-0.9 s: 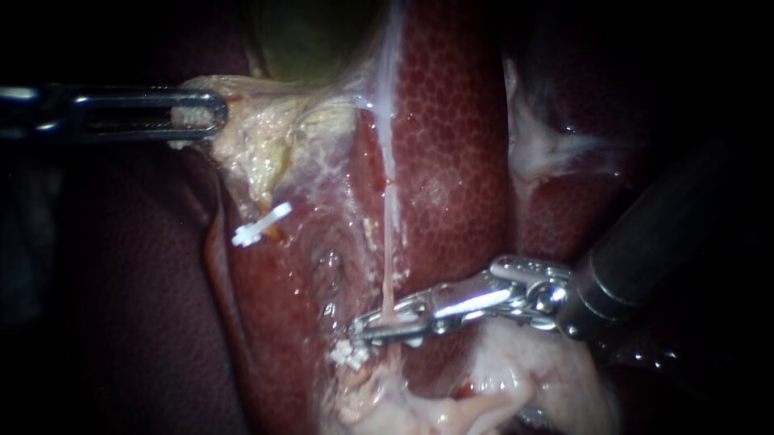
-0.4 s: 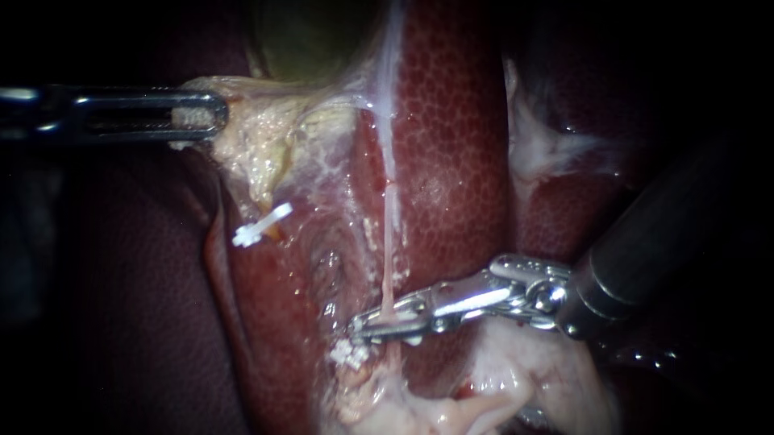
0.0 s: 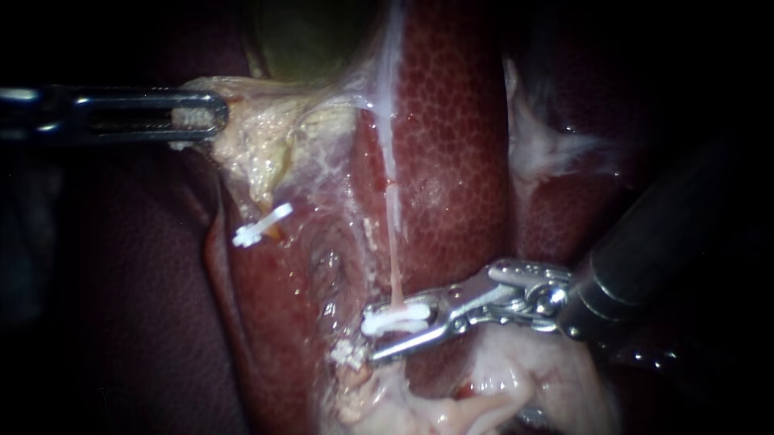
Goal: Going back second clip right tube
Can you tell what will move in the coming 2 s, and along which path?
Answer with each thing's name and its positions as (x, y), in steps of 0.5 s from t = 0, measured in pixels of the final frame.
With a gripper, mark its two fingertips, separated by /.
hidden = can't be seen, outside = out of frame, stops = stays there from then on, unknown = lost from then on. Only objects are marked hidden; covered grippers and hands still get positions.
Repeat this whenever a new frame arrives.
white surgical clip: (261, 225) (264, 226) (262, 227) (293, 239) (324, 250)
green gallbladder with pale duct tissue: (290, 85) (291, 86) (291, 87) (306, 94) (321, 101)
left gripper: (226, 111)/(224, 121) (227, 112)/(225, 122) (227, 114)/(225, 123) (261, 128)/(258, 138) (294, 143)/(291, 152)
right gripper: (368, 311)/(369, 358) (379, 284)/(388, 338) (431, 238)/(435, 301) (449, 224)/(454, 292) (467, 209)/(472, 284)

